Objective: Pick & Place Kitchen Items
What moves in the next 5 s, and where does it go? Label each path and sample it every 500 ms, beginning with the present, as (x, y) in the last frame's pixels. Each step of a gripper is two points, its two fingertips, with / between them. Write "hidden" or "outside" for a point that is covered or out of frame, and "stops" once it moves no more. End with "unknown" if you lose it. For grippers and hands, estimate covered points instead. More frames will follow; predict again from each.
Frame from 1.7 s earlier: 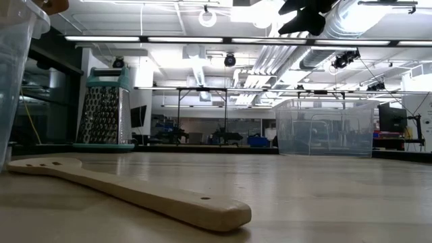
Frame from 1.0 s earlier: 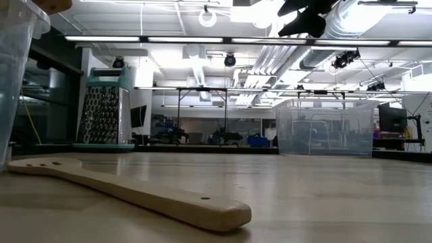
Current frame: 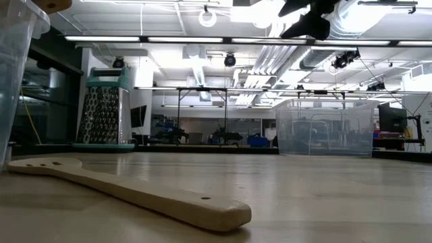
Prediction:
wooden slotted spatula: (128, 190) (128, 190) (128, 190) (128, 190) (128, 190) (128, 190) (128, 190) (128, 190) (129, 188) (138, 179) (152, 175)
robot's left gripper: outside outside outside (223, 35)/(204, 13) (222, 71)/(187, 50) (215, 109)/(159, 104) (216, 121)/(136, 122) (207, 157)/(117, 169) (204, 183)/(130, 197) (191, 185)/(165, 188) (192, 183)/(181, 186)
robot's right gripper: (279, 17)/(282, 37) (287, 26)/(291, 45) (287, 27)/(291, 46) (292, 31)/(296, 50) (295, 35)/(300, 52) (300, 38)/(304, 55) (303, 39)/(306, 56) stops

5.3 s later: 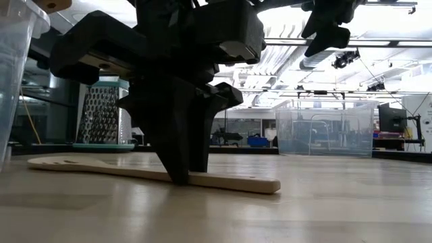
wooden slotted spatula: (151, 173) (165, 160) (183, 138) (202, 106) (208, 74) (193, 34) (125, 1) hidden hidden hidden hidden
robot's left gripper: (192, 184)/(181, 186) (199, 175)/(190, 177) (233, 136)/(228, 136) (250, 101)/(248, 100) (264, 73)/(265, 71) (262, 24)/(265, 20) outside outside outside outside outside
robot's right gripper: (304, 38)/(307, 55) (304, 38)/(307, 55) (305, 39)/(308, 56) (318, 43)/(319, 59) outside/(333, 22) outside/(332, 14) outside/(331, 19) outside/(332, 25) outside/(333, 26) outside/(337, 23) outside/(339, 24)

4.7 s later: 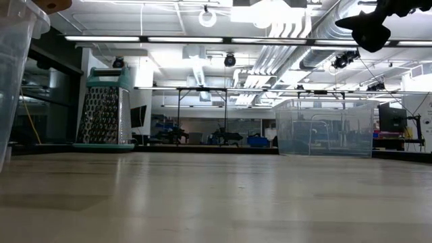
robot's left gripper: outside outside outside outside outside outside (221, 12)/outside (173, 18)/(177, 3) (144, 27)/(145, 12) (132, 34)/(133, 19) (132, 43)/(134, 28)
robot's right gripper: outside/(337, 23) outside/(340, 29) (353, 0)/(340, 32) (356, 1)/(342, 33) outside/(342, 30) outside outside outside/(336, 2) outside/(337, 12) outside/(338, 22) (356, 7)/(339, 33)

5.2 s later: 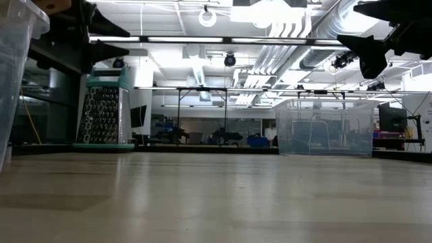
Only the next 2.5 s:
robot's left gripper: (129, 48)/(130, 32) (128, 66)/(128, 49) (122, 71)/(120, 55) (116, 79)/(110, 66) stops

